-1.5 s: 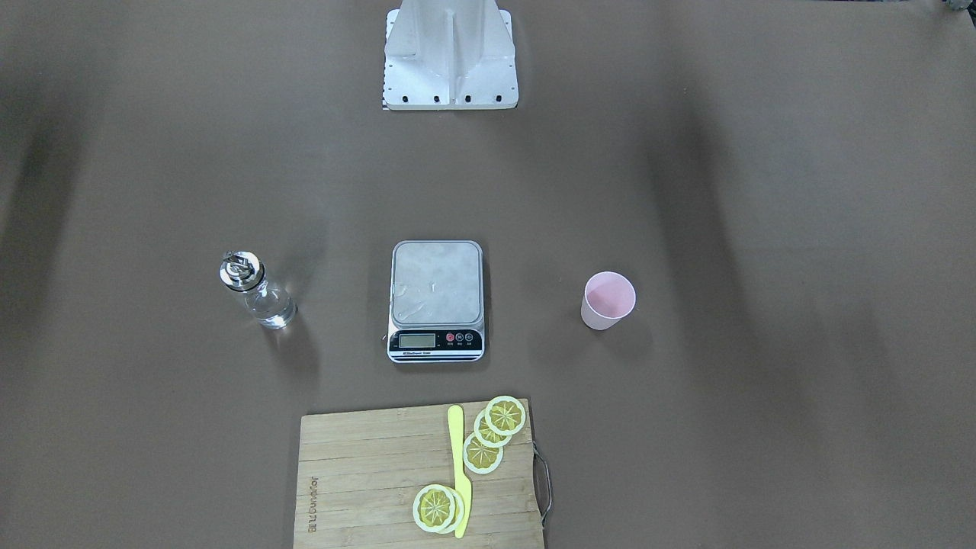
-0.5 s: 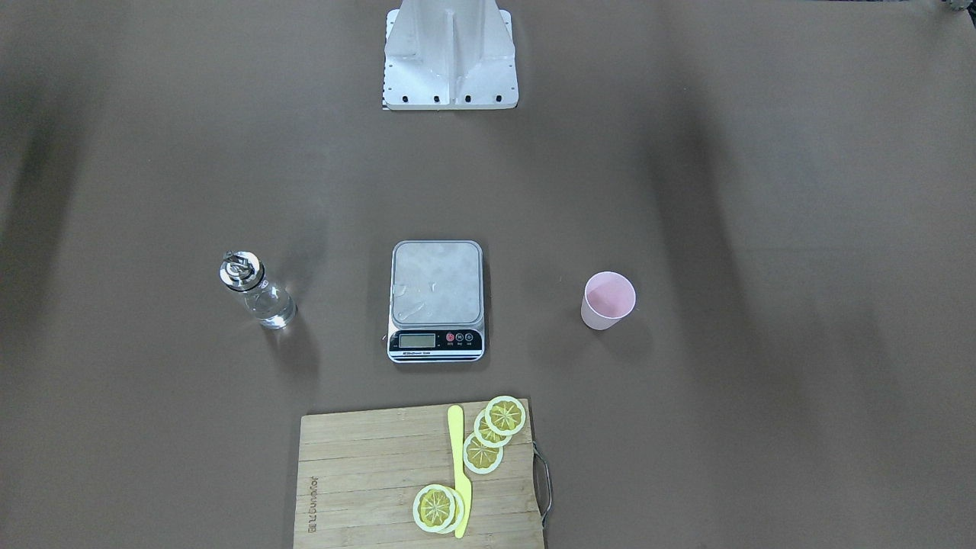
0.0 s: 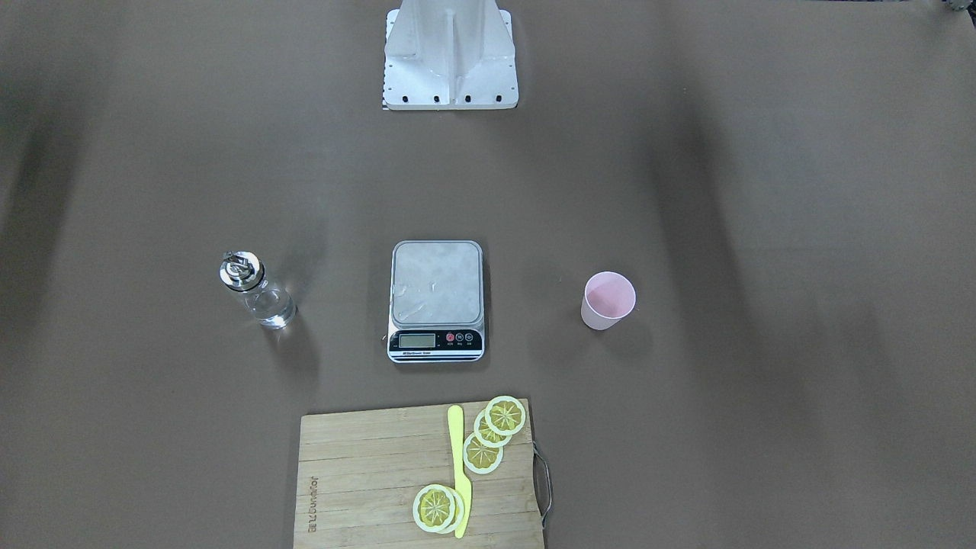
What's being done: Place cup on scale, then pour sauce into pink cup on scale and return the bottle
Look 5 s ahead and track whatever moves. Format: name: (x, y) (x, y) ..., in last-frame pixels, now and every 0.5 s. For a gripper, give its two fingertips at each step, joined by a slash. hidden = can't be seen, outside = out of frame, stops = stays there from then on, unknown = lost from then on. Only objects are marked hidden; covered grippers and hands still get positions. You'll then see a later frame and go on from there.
pink cup: (607, 300) (607, 300) (607, 300) (607, 300) (607, 300) (607, 300) (607, 300) (607, 300) (607, 300) (606, 297) (583, 285)
robot's left gripper: outside outside outside outside outside/(958, 241) (816, 244)/(766, 255) (691, 248)/(642, 262) (659, 275)/(613, 287) (651, 286)/(612, 296) (631, 291)/(618, 294) (627, 282)/(625, 282)

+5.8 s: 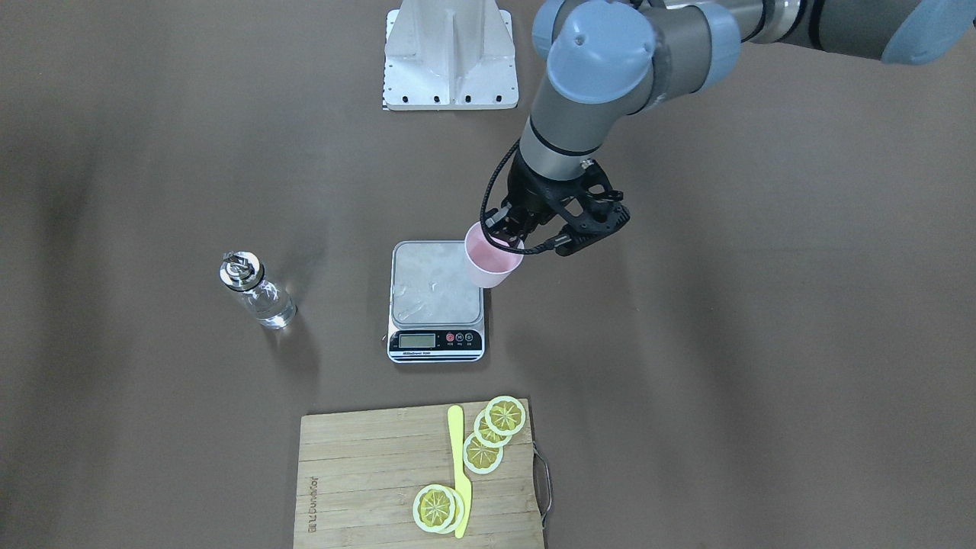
pink cup: (493, 255) (447, 257) (438, 270) stops
robot's left gripper: (514, 243)/(513, 243) (468, 241)/(467, 242) (460, 259)/(458, 260) (459, 258)/(457, 259) (470, 249)/(447, 259) (533, 235)/(476, 255) (566, 229)/(509, 249) (581, 234)/(526, 254) stops
robot's right gripper: outside (4, 214)/outside (27, 220)/outside (71, 218)/outside (100, 215)/(24, 246) (153, 206)/(85, 235) (229, 201)/(167, 221) (286, 213)/(232, 229) (282, 221)/(224, 237) (266, 236)/(205, 251) (286, 261)/(227, 280)

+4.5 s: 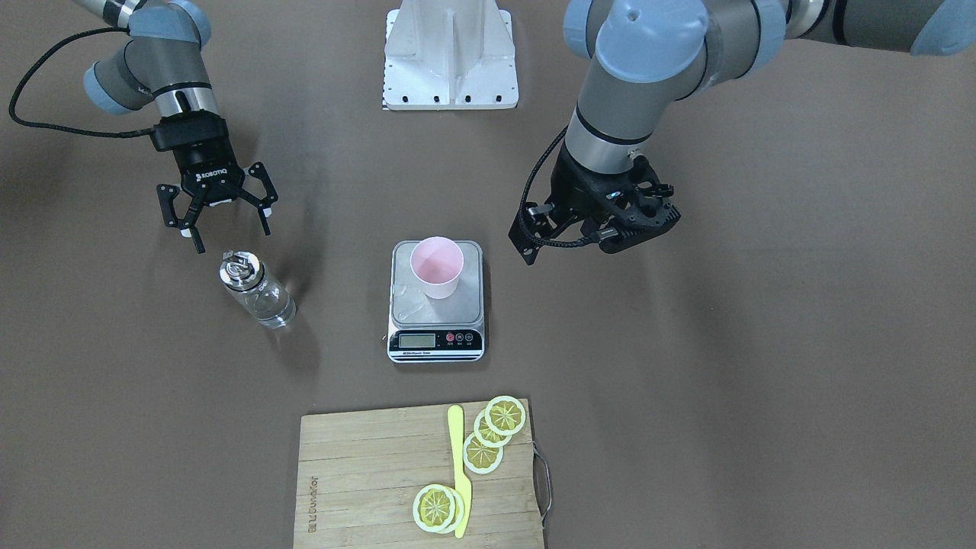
clear glass bottle with metal spout: (261, 294) (261, 294) (261, 294) (261, 294) (258, 296) (250, 299) (240, 304) (230, 308) (252, 299) (277, 292) (287, 286)
robot's left gripper: (584, 238)/(529, 259) (584, 238)/(529, 259) (584, 238)/(529, 259) (584, 239)/(530, 260) (586, 240)/(530, 259) (586, 240)/(530, 259) (586, 239)/(529, 259) (596, 242)/(539, 261) (691, 261)/(628, 270) (846, 251)/(778, 255) (877, 248)/(810, 256)
robot's right gripper: (267, 238)/(207, 253) (287, 262)/(228, 281) (281, 269)/(221, 289) (282, 278)/(223, 298) (286, 285)/(230, 304) (279, 289)/(239, 305) (256, 305)/(213, 324) (253, 308)/(202, 328) (276, 301)/(223, 318) (301, 295)/(254, 307) (334, 276)/(297, 281)

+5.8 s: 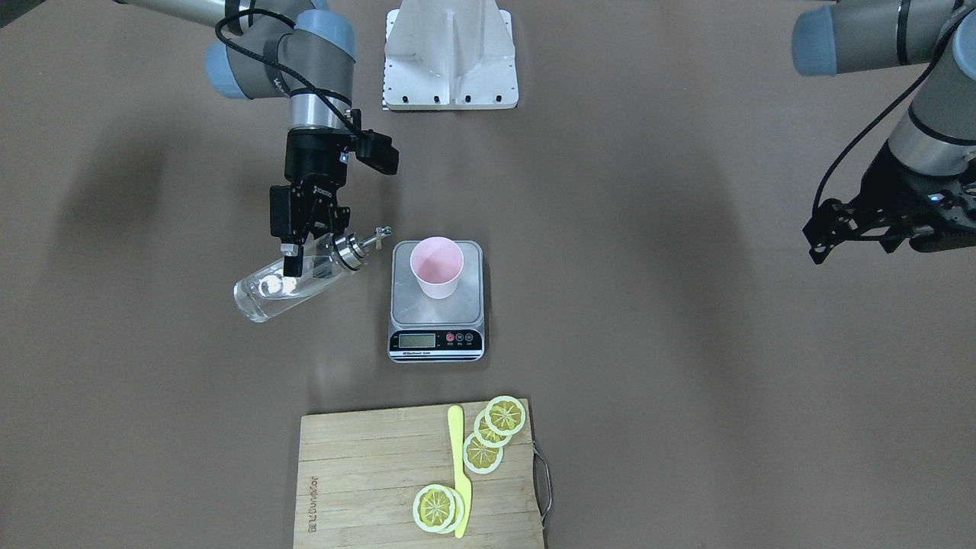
clear glass bottle with metal spout: (300, 278) (305, 275) (310, 272) (316, 268) (314, 271) (318, 270) (322, 269) (323, 273) (322, 276) (292, 284) (263, 292)
robot's left gripper: (882, 249)/(816, 258) (884, 251)/(818, 262) (885, 254)/(820, 265) (893, 257)/(827, 267) (900, 260)/(833, 269) (901, 261)/(834, 271) (901, 262)/(834, 271) (901, 262)/(834, 271) (905, 263)/(838, 272) stops
robot's right gripper: (318, 284)/(291, 282) (316, 283)/(298, 279) (322, 279)/(309, 273) (324, 280)/(317, 272) (319, 282)/(318, 274) (322, 282)/(320, 273) (337, 281)/(323, 273) (353, 279)/(329, 273) (341, 283)/(307, 280) (319, 283)/(270, 284) (290, 294)/(237, 295)

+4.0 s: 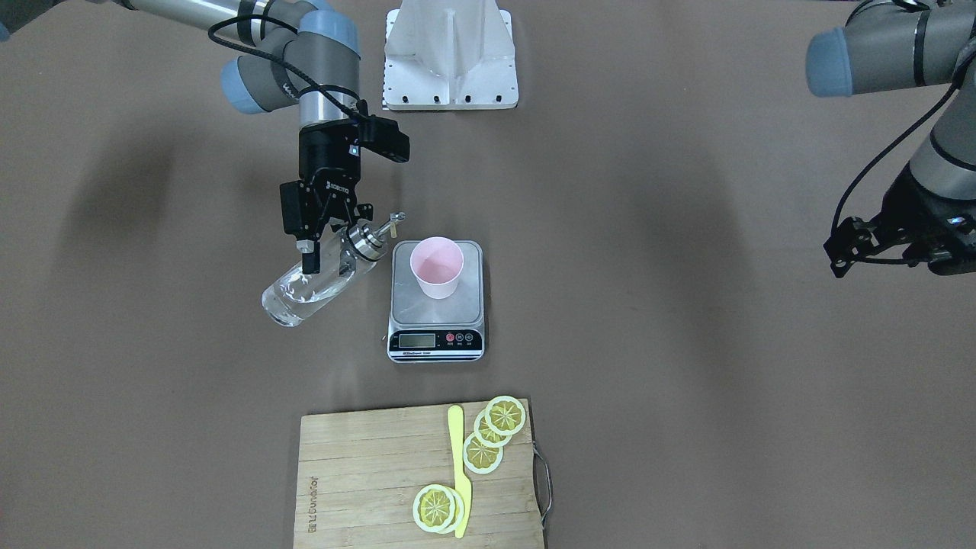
clear glass bottle with metal spout: (323, 276) (294, 284) (264, 292) (234, 300) (209, 314) (187, 326) (209, 322) stops
robot's right gripper: (342, 283)/(308, 280) (320, 283)/(271, 284) (291, 294)/(238, 295) (256, 308)/(205, 308) (212, 325)/(164, 323) (205, 333)/(158, 329) (225, 329)/(180, 325) (228, 332)/(184, 329) (231, 330)/(182, 328) (235, 316)/(170, 314) (203, 262)/(137, 262)

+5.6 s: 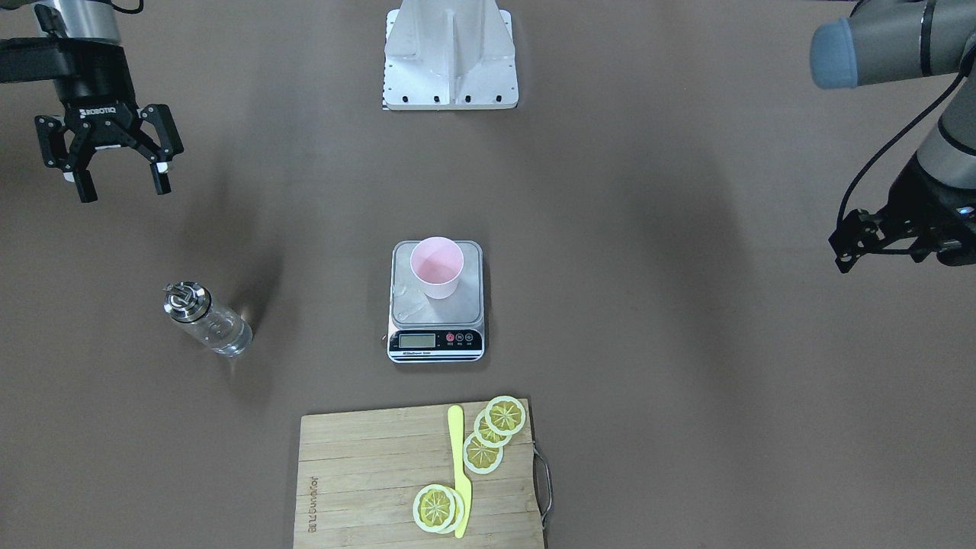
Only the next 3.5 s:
robot's left gripper: (911, 258)/(842, 267) (910, 259)/(842, 268) (909, 258)/(841, 266) (925, 254)/(858, 264) outside/(924, 229) outside outside outside
robot's right gripper: (162, 197)/(93, 203) (39, 194)/outside outside outside outside outside outside outside

